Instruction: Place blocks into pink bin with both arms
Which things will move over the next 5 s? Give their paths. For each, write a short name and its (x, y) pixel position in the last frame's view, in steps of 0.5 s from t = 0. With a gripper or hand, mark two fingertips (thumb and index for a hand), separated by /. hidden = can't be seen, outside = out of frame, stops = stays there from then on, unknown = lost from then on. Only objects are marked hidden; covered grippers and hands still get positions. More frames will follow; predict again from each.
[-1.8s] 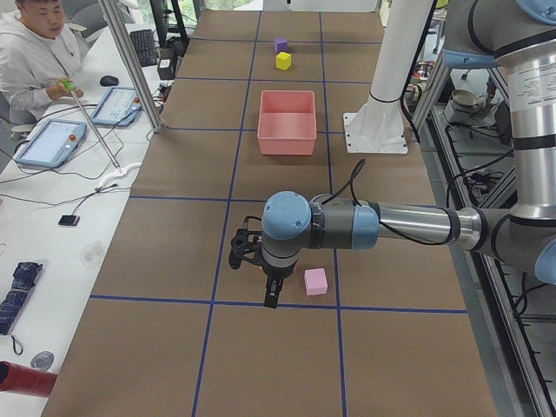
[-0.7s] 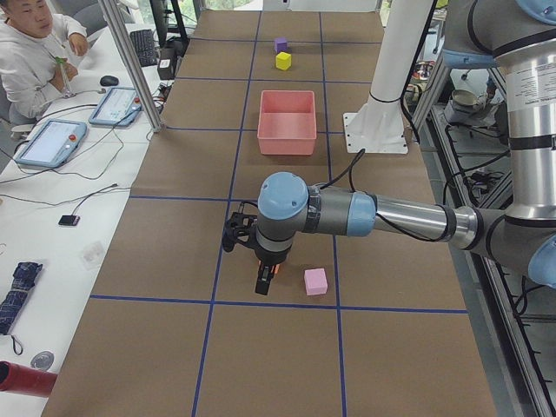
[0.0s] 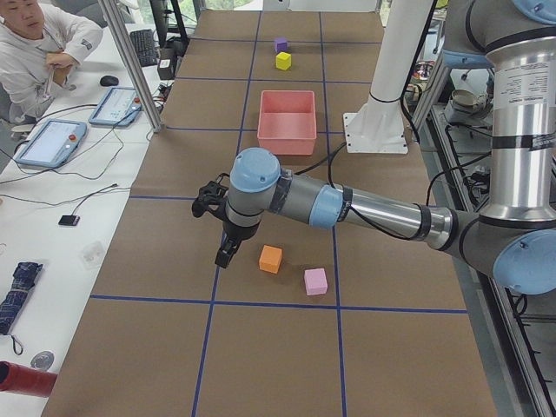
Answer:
orange block: (270, 259) (270, 259) (270, 259) (270, 259) (270, 259) (270, 257) (270, 255) (268, 229) (267, 172) (281, 129) (289, 114)
reacher stick with green handle: (63, 76) (71, 90) (78, 103) (82, 118) (85, 131) (89, 132) (94, 134) stops
hand on the left: (66, 67)/(68, 75) (63, 69)/(66, 78) (61, 71)/(65, 82) (64, 75)/(68, 84) (66, 77)/(71, 85) (68, 76)/(73, 84) (70, 75)/(74, 82) (64, 77)/(67, 85) (47, 84)/(51, 91) (42, 84)/(46, 91) (39, 93)/(44, 98)
hand on the right: (51, 56)/(46, 63) (55, 62)/(55, 71) (60, 67)/(64, 77) (73, 61)/(78, 69) (84, 56)/(89, 62) (82, 56)/(88, 61) (81, 57)/(87, 61) (75, 62)/(81, 65) (62, 71)/(69, 76) (59, 73)/(67, 78) (57, 75)/(65, 80)
robot's left gripper: (225, 264)/(242, 236) (231, 261)/(248, 237) (242, 262)/(254, 238) (254, 266)/(264, 243) (262, 269)/(270, 246) (267, 271)/(275, 249) (268, 267)/(274, 252) (267, 238)/(273, 224) (265, 183)/(269, 169) (280, 132)/(282, 120) (296, 112)/(297, 100)
robot's right gripper: (281, 4)/outside (281, 4)/outside (282, 5)/outside (282, 5)/outside (282, 5)/outside (282, 6)/outside (282, 6)/outside (282, 6)/outside (282, 6)/(279, 1) (279, 10)/(277, 5) (277, 22)/(277, 17)

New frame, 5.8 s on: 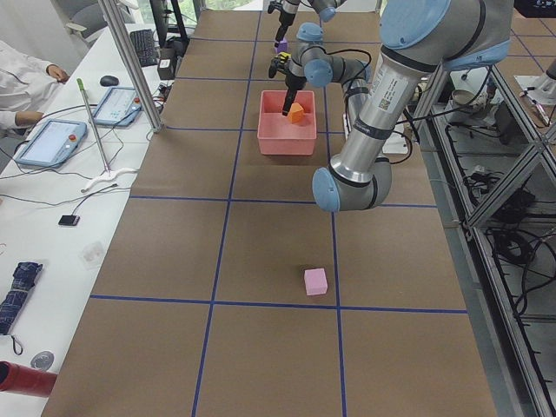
yellow block: (283, 61) (283, 61) (283, 61) hidden hidden hidden (273, 61) (277, 80) (283, 109) (289, 137) (285, 138)
robot's left gripper: (285, 116)/(290, 101) (284, 116)/(290, 102) (284, 116)/(290, 102) (284, 117)/(289, 103) (271, 124)/(279, 111) (250, 157)/(263, 143) (255, 213)/(272, 197) (284, 264)/(299, 243) (303, 286)/(309, 259) (307, 287)/(308, 259) (310, 286)/(307, 258)
robot's right gripper: (277, 48)/(281, 41) (279, 56)/(285, 50) (280, 60)/(286, 53) (281, 64)/(287, 56) (281, 65)/(285, 60) (281, 65)/(283, 59) (275, 66)/(274, 61) (269, 67)/(268, 62) (276, 88)/(274, 83) (284, 103)/(283, 93) (278, 95)/(276, 85)

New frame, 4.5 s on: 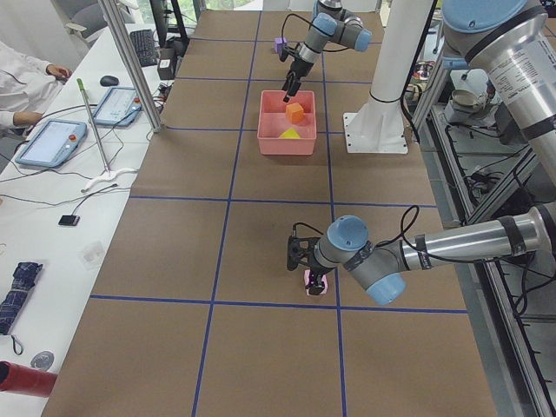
pink block: (315, 281) (315, 281) (315, 281) (315, 281) (315, 281) (315, 281) (315, 281) (303, 241) (290, 200) (285, 169) (281, 141)
robot's left gripper: (307, 287)/(308, 259) (310, 287)/(307, 258) (315, 290)/(312, 263) (317, 293)/(315, 266) (317, 291)/(317, 266) (316, 293)/(316, 268) (314, 294)/(315, 272) (311, 268)/(313, 253) (286, 199)/(288, 186) (273, 129)/(275, 118) (284, 101)/(285, 88)
robot's right gripper: (285, 103)/(284, 93) (277, 95)/(276, 84) (269, 75)/(266, 65) (265, 63)/(261, 52) (263, 52)/(258, 42) (262, 47)/(257, 36) (264, 43)/(259, 32) (267, 28)/(261, 18) (270, 26)/(263, 17) (277, 31)/(271, 23) (283, 34)/(278, 26)

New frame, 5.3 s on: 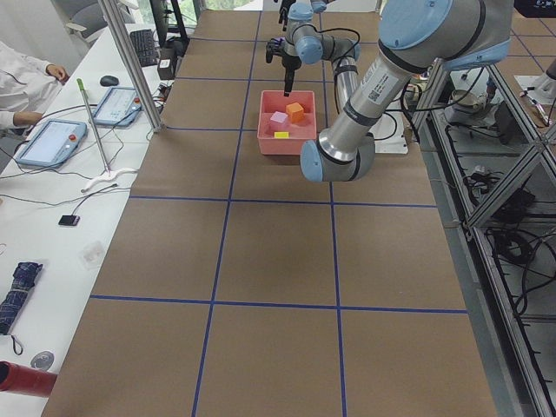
purple block: (281, 45) (281, 45) (281, 45) (281, 45) hidden hidden (260, 45) (258, 53) (270, 75) (283, 100) (297, 125)
robot's left gripper: (286, 97)/(288, 82) (288, 97)/(290, 83) (288, 98)/(290, 83) (288, 99)/(290, 84) (284, 98)/(287, 83) (259, 117)/(268, 103) (239, 159)/(253, 144) (239, 201)/(254, 182) (240, 234)/(254, 212) (248, 255)/(262, 229) (251, 259)/(265, 232)
robot's right gripper: (285, 33)/(281, 26) (284, 40)/(280, 33) (284, 45)/(280, 38) (285, 49)/(280, 42) (284, 51)/(280, 46) (273, 54)/(271, 49) (263, 52)/(262, 48) (260, 59)/(261, 56) (268, 76)/(269, 72) (290, 101)/(292, 95) (294, 110)/(297, 101)

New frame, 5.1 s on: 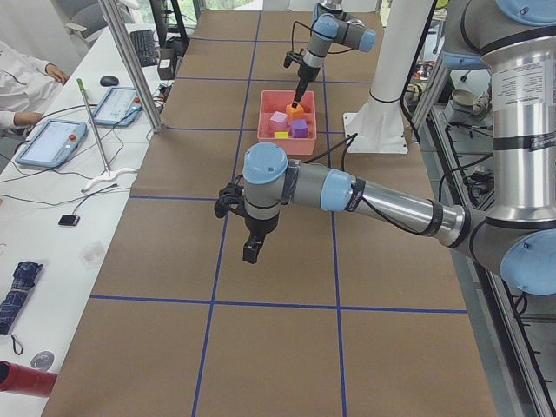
robot's left gripper: (252, 259)/(266, 233) (255, 271)/(266, 242) (270, 298)/(277, 266) (273, 302)/(279, 270) (277, 306)/(283, 274) stops
robot's right gripper: (294, 109)/(297, 100) (280, 87)/(282, 77) (257, 54)/(256, 43) (256, 26)/(252, 17) (271, 10)/(269, 1) (282, 10)/(280, 1) (289, 11)/(287, 2) stops

